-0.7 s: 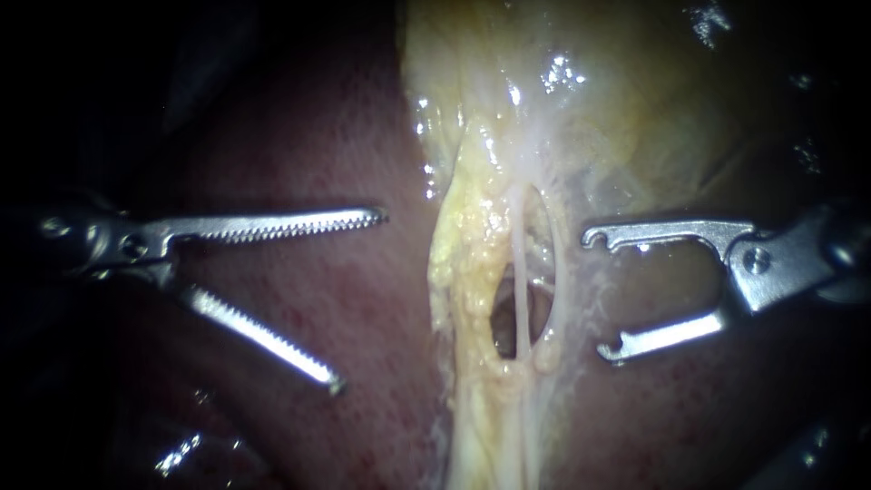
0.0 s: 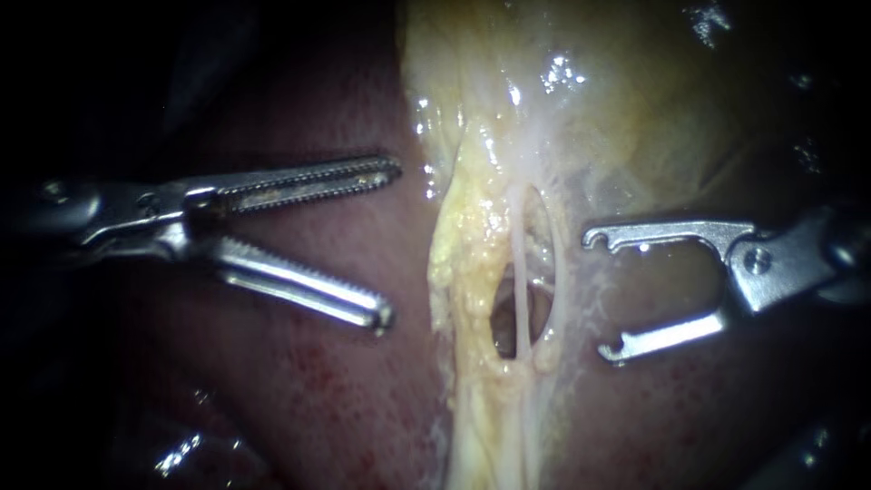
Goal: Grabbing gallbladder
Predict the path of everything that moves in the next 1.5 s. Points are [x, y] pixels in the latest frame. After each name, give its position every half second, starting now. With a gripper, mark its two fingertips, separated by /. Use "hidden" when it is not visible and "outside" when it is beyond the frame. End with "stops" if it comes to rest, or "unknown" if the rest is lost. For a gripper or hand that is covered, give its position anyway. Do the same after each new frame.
left gripper: [399, 167]/[389, 321] [455, 186]/[460, 256] [483, 167]/[482, 222] [477, 182]/[480, 204]

